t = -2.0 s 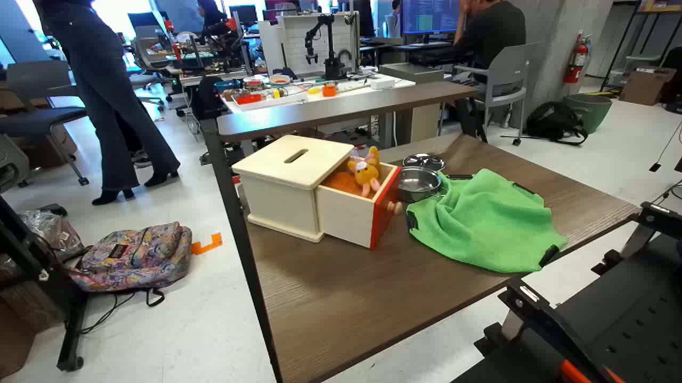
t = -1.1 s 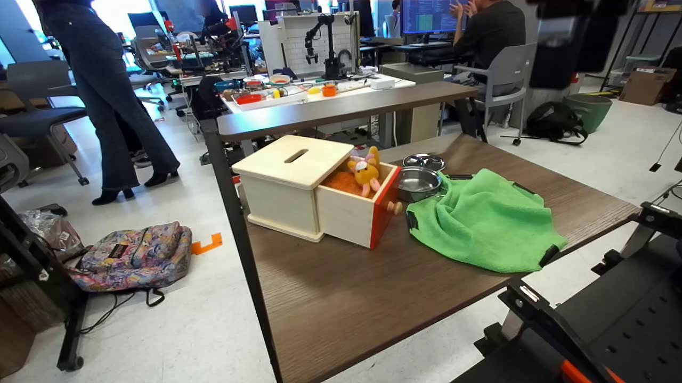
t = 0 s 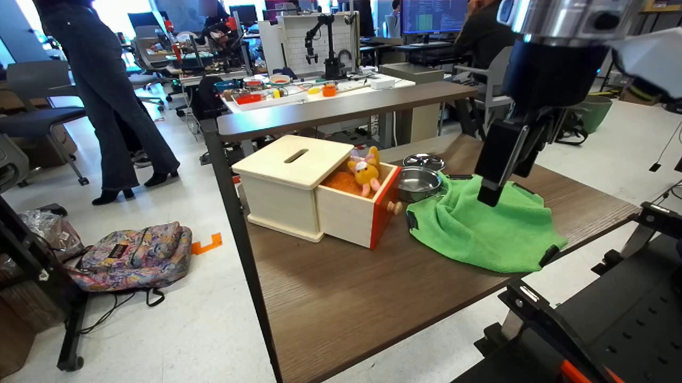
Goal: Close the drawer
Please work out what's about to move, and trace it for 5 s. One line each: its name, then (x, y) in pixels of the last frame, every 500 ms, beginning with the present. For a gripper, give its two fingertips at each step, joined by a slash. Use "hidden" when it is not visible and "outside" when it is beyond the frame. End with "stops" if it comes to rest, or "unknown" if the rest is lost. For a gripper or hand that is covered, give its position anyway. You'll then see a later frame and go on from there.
gripper: (517, 175)/(488, 202) (506, 183)/(477, 208) (468, 172)/(444, 200) (443, 197)/(422, 224) (436, 201)/(417, 226) (422, 205)/(403, 232) (411, 202)/(392, 229) (405, 211)/(394, 227) (404, 216)/(399, 223) (403, 216)/(398, 223) (389, 206)/(383, 214)

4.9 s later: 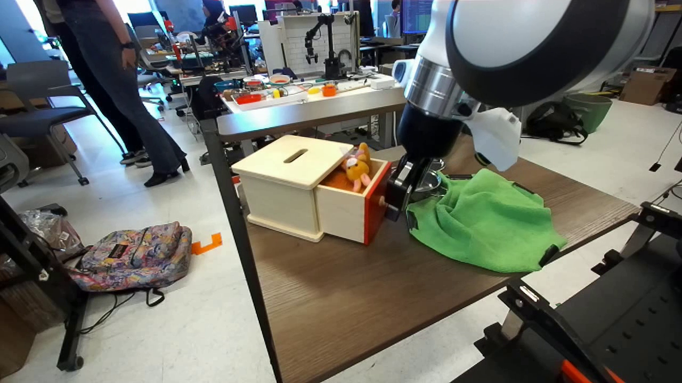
wooden drawer with red front: (350, 198) (337, 194) (334, 193) (331, 192) (327, 191) (323, 190) (321, 190) (318, 189) stops
orange plush toy: (351, 171) (342, 169) (341, 169) (339, 169) (335, 170) hidden hidden hidden hidden hidden hidden
gripper: (395, 210)/(390, 218) (381, 204)/(376, 212) (379, 203)/(373, 210) (375, 205)/(370, 212) (370, 203)/(365, 210) (364, 202)/(358, 209) (362, 201)/(357, 208) (361, 201)/(355, 208) (359, 188)/(344, 205) (365, 182)/(344, 205) (365, 181)/(344, 205)

